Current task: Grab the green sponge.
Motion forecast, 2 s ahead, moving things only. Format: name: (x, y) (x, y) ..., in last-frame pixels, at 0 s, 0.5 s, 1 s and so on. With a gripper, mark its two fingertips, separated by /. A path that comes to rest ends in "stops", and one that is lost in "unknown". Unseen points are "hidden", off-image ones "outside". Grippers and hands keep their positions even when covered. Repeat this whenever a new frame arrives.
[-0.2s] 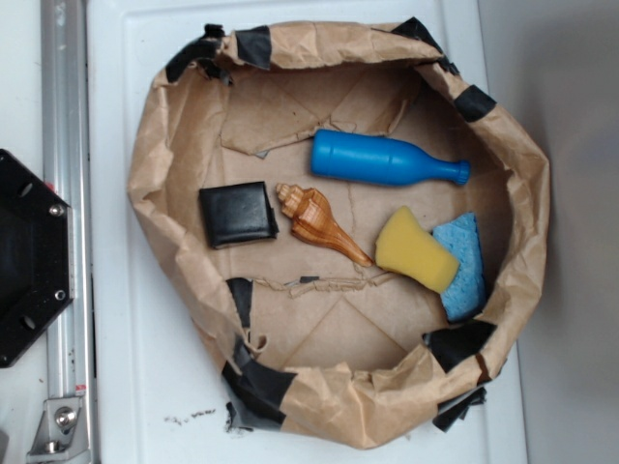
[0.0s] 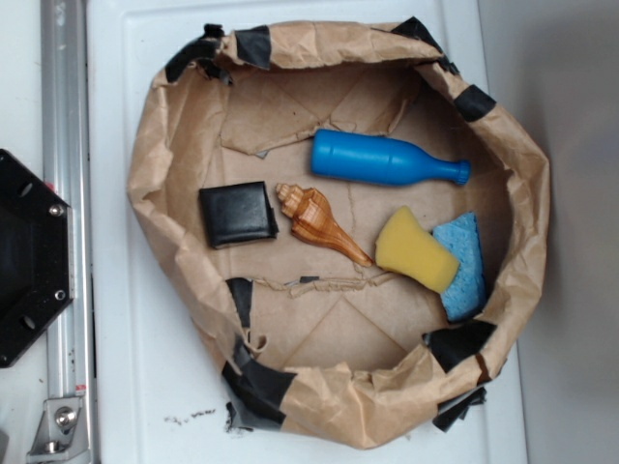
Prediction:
black robot gripper: outside outside (338, 165)/(319, 249) (425, 201)/(406, 273) (425, 223)/(410, 270)

